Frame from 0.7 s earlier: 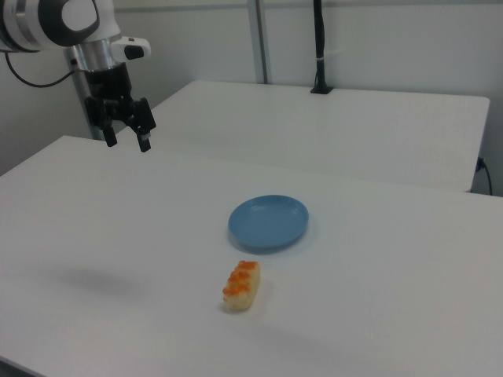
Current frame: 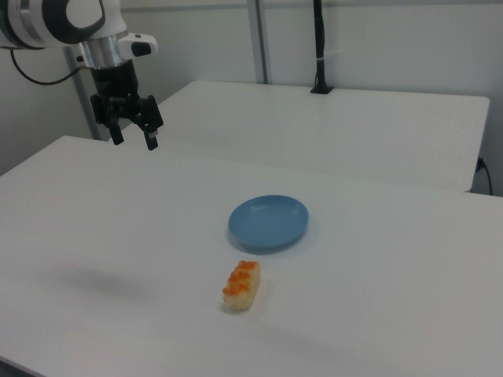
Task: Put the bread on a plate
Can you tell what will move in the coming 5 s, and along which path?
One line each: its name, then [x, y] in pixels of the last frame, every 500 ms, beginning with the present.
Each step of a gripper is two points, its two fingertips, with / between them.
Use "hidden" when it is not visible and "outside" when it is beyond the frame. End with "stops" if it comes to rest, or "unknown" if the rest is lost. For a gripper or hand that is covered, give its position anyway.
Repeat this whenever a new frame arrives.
bread with orange top: [242, 285] [242, 285] [242, 285] [244, 277] [247, 270] [254, 238] [260, 218] [265, 218] [269, 218] stops
gripper: [153, 148]/[122, 144] [183, 159]/[147, 156] [230, 250]/[192, 247] [259, 284]/[221, 281] [257, 292]/[237, 290] [267, 233]/[251, 231] [271, 230]/[256, 227] [278, 221]/[262, 217] [282, 224]/[258, 219] [253, 180]/[222, 175] [189, 141]/[157, 136]

